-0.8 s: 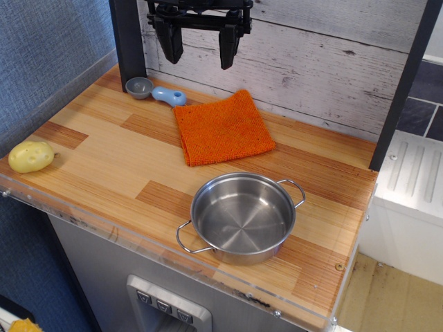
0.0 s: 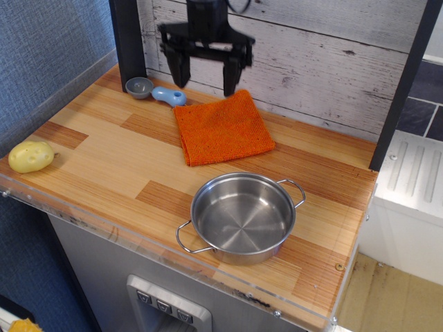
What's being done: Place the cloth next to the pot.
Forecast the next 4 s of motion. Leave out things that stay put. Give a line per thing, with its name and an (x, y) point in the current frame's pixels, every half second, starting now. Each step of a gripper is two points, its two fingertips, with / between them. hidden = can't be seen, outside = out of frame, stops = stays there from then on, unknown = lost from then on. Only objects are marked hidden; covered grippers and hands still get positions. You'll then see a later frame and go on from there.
orange cloth: (222, 130) (222, 130) (222, 130) (199, 143) (166, 169) (142, 188) (138, 191) (147, 183) (154, 183)
black robot gripper: (181, 87)/(228, 95) (184, 120)/(227, 130) (185, 131)/(226, 141) (160, 144)/(203, 154) (126, 169)/(172, 181) (100, 196)/(150, 206) (98, 196)/(149, 205) (103, 164)/(158, 170) (104, 136)/(162, 139)

